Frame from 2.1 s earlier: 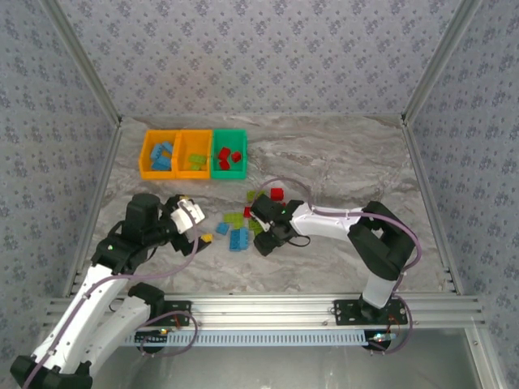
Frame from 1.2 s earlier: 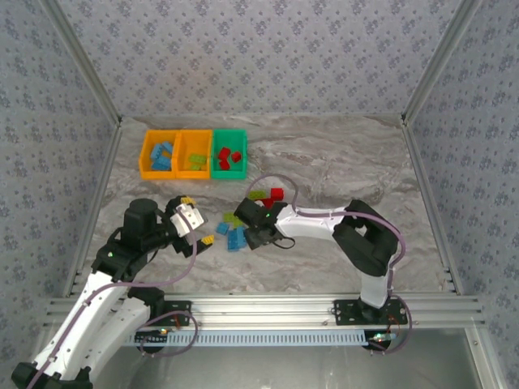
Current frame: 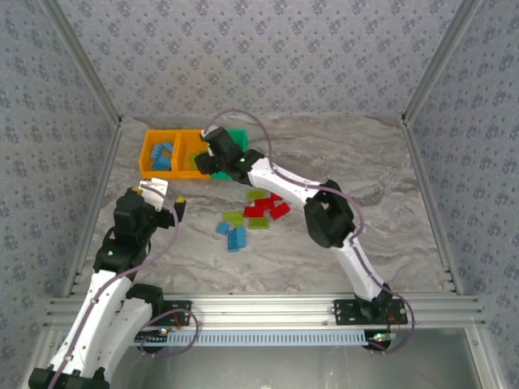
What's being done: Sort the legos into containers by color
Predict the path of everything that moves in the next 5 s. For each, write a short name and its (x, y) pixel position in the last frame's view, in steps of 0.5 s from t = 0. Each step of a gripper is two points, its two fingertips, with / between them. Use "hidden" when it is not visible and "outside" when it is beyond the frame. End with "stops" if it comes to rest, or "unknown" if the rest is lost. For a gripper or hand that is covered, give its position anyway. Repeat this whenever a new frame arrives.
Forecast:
small blue square brick: (222, 229) (222, 229) (222, 229) (222, 229) hidden hidden hidden hidden hidden (159, 145) (159, 145)
robot's left gripper: (145, 190)/(178, 198) (145, 188)/(177, 196) (163, 191)/(192, 202) (200, 213)/(221, 218) (213, 226)/(228, 227) (214, 223)/(220, 223) (154, 161)/(161, 159) (146, 141)/(160, 136) (187, 138)/(203, 139) (206, 204)/(219, 228) (216, 219)/(223, 252)
robot's right gripper: (201, 160)/(217, 154) (192, 153)/(212, 143) (229, 179)/(248, 161) (267, 213)/(289, 193) (267, 216)/(292, 201) (263, 212)/(288, 199) (261, 210)/(287, 199) (273, 218)/(299, 209) (270, 212)/(298, 208) (273, 217)/(298, 209) (275, 214)/(289, 208)

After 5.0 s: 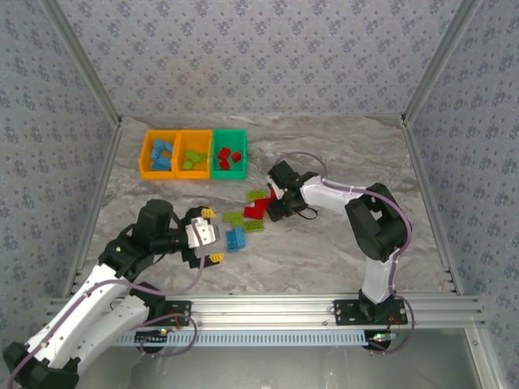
red rectangular brick: hidden (244, 160) hidden hidden (234, 162) stops
robot's left gripper: (216, 219)/(223, 252) (169, 185)/(197, 202) (165, 185)/(194, 199) (163, 186)/(193, 198) (203, 194)/(228, 196) (214, 218)/(238, 216) (214, 215)/(232, 213) (197, 217)/(222, 212) (198, 218)/(216, 216) (192, 186)/(209, 184) (184, 141)/(200, 137)
robot's right gripper: (275, 214)/(289, 208) (242, 169)/(257, 162) (220, 150)/(237, 142) (240, 169)/(260, 156) (273, 203)/(300, 189) (289, 214)/(318, 205) (289, 214)/(318, 206) (288, 214)/(316, 207) (287, 215)/(315, 208) (283, 217)/(311, 209) (288, 217)/(315, 209)

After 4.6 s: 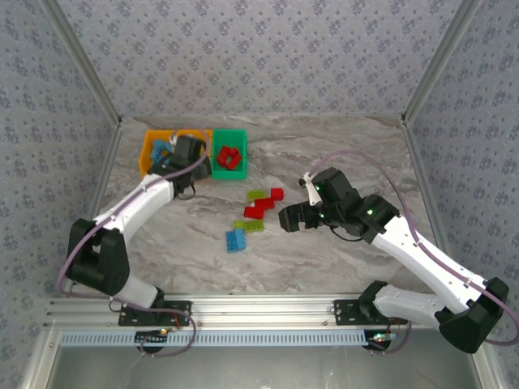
red rectangular brick: (264, 203) (264, 203) (264, 203) (264, 203) (264, 203) hidden hidden hidden (222, 149) stops
robot's left gripper: (186, 169)/(202, 166) (184, 138)/(202, 134) (183, 142)/(204, 137) (201, 172)/(221, 192) (221, 226)/(225, 259) (224, 229)/(226, 262) (196, 201)/(213, 230) (192, 197)/(211, 224) (187, 197)/(208, 221) (204, 207)/(230, 213) (218, 245)/(232, 246)
robot's right gripper: (283, 217)/(311, 209) (289, 217)/(317, 209) (285, 217)/(313, 210) (265, 209)/(294, 207) (250, 199)/(276, 198) (258, 200)/(272, 199) (240, 156)/(255, 155) (225, 150)/(241, 146) (228, 147)/(251, 141) (276, 199)/(304, 190) (291, 206)/(318, 205)

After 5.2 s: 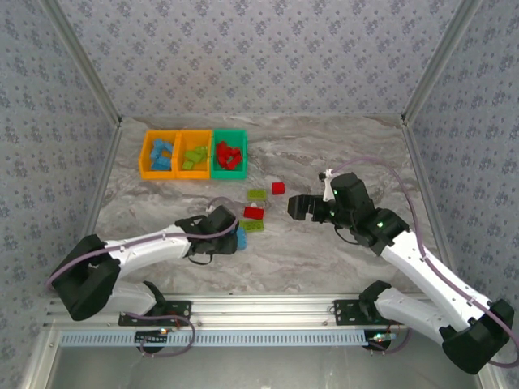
blue rectangular brick: hidden (229, 237) hidden hidden (191, 173) (163, 147) (164, 151) stops
robot's left gripper: (217, 243)/(231, 243) (207, 238)/(222, 238) (216, 238)/(232, 240) (219, 233)/(225, 233) (189, 188)/(195, 186) (157, 140)/(166, 135) (160, 143)/(173, 137) (187, 181)/(208, 200) (204, 205)/(217, 234) (199, 200)/(215, 229) (160, 185)/(189, 202)
robot's right gripper: (291, 203)/(317, 203) (291, 201)/(316, 203) (290, 201)/(315, 203) (274, 215)/(298, 214) (273, 215)/(297, 214) (277, 216)/(300, 213) (278, 216)/(304, 214) (256, 198)/(283, 200) (242, 192)/(268, 192) (251, 193)/(266, 192) (218, 162)/(235, 161)

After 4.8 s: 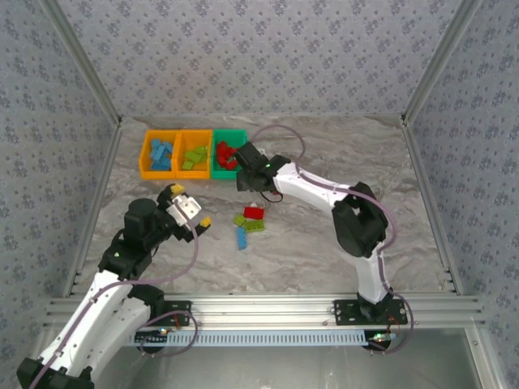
small red square brick: (278, 188) (278, 188) (278, 188) (278, 188) (278, 188) (278, 188) (277, 189) (272, 186) (263, 181) hidden (228, 156)
robot's left gripper: (184, 190)/(207, 215) (150, 184)/(181, 197) (149, 184)/(181, 197) (150, 184)/(181, 197) (161, 187)/(190, 203) (220, 213)/(230, 245) (223, 219)/(230, 252) (223, 218)/(230, 251) (213, 209)/(225, 240) (211, 205)/(224, 235) (210, 204)/(224, 234)
robot's right gripper: (244, 182)/(261, 181) (199, 151)/(216, 148) (191, 144)/(210, 139) (206, 158)/(228, 149) (253, 166)/(276, 149) (272, 183)/(298, 175) (270, 186)/(286, 184) (273, 187)/(284, 185) (235, 164)/(246, 161) (217, 145)/(234, 140) (228, 160)/(246, 150)

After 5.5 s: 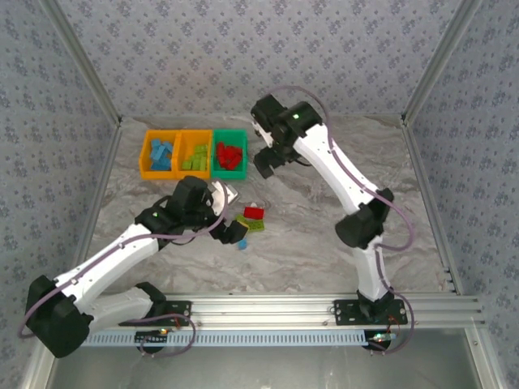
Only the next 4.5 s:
blue rectangular brick: (242, 238) (242, 238) hidden hidden hidden hidden hidden (165, 155) stops
robot's left gripper: (228, 207)/(247, 227) (226, 237)/(248, 241) (234, 239)/(243, 240) (224, 210)/(230, 210) (169, 157)/(175, 156) (158, 143)/(171, 140) (170, 150)/(185, 146) (199, 201)/(216, 218) (211, 238)/(215, 269) (204, 220)/(218, 249)
robot's right gripper: (268, 170)/(294, 153) (290, 202)/(319, 189) (288, 208)/(318, 199) (278, 216)/(306, 210) (274, 219)/(300, 215) (283, 223)/(309, 220) (277, 225)/(305, 224) (251, 231)/(279, 227) (246, 229)/(264, 223) (239, 211)/(255, 207)

